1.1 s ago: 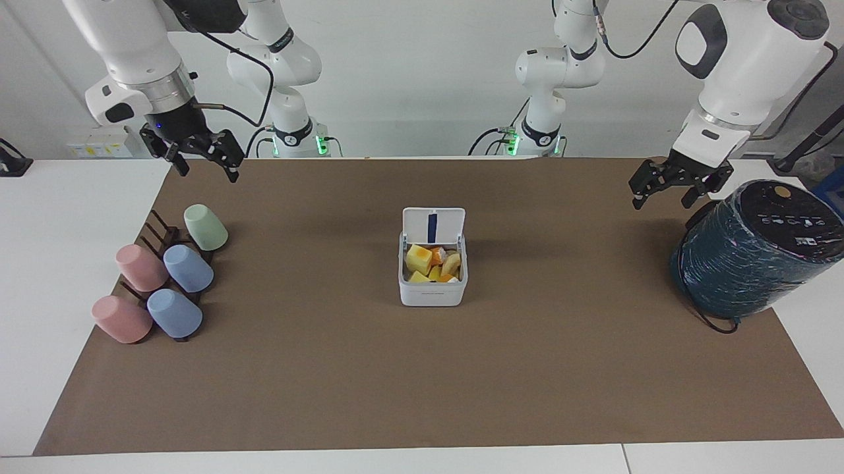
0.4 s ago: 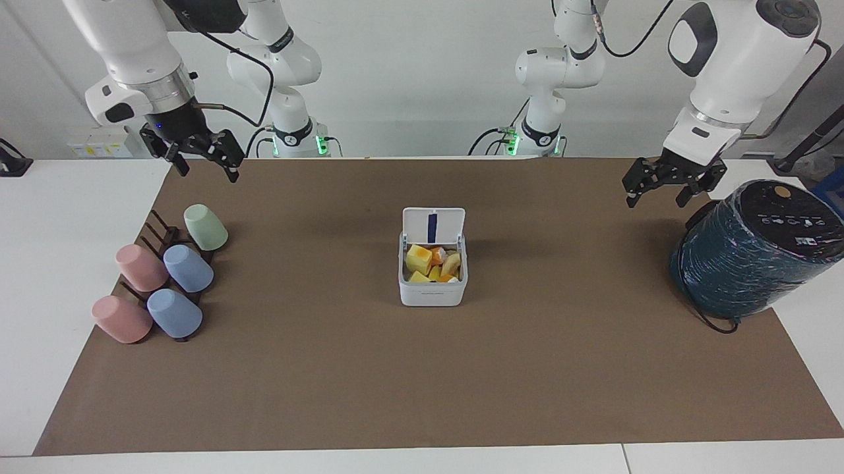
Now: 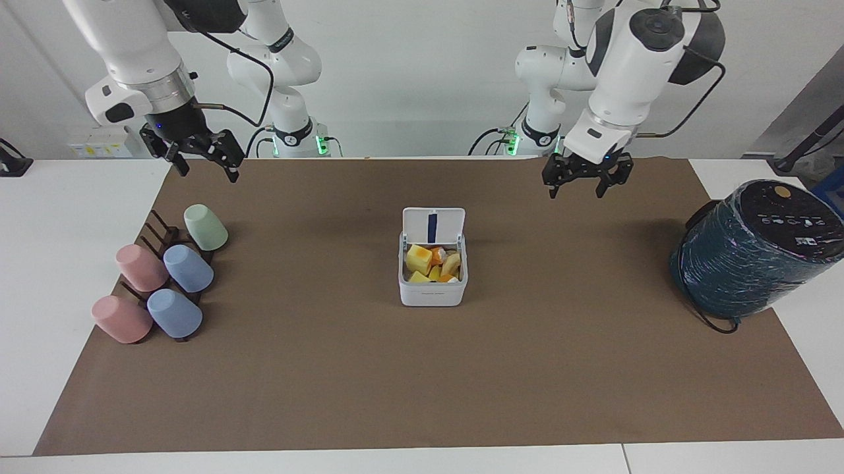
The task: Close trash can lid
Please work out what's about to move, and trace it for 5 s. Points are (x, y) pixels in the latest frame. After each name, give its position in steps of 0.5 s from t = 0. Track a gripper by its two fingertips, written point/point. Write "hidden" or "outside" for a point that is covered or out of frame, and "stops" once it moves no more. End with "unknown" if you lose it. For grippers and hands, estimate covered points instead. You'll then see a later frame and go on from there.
white trash can lid: (433, 225) (433, 225) (433, 225) (433, 226) (433, 234) (433, 242) (433, 249) stops
robot's left gripper: (556, 196)/(599, 195) (504, 193)/(522, 191) (466, 194)/(476, 192) (445, 205)/(452, 204) (438, 232)/(444, 231) (446, 250)/(451, 250) (444, 258)/(448, 258) (438, 270)/(442, 269) (434, 271)/(439, 270) (432, 271)/(436, 270) (448, 264)/(453, 262)

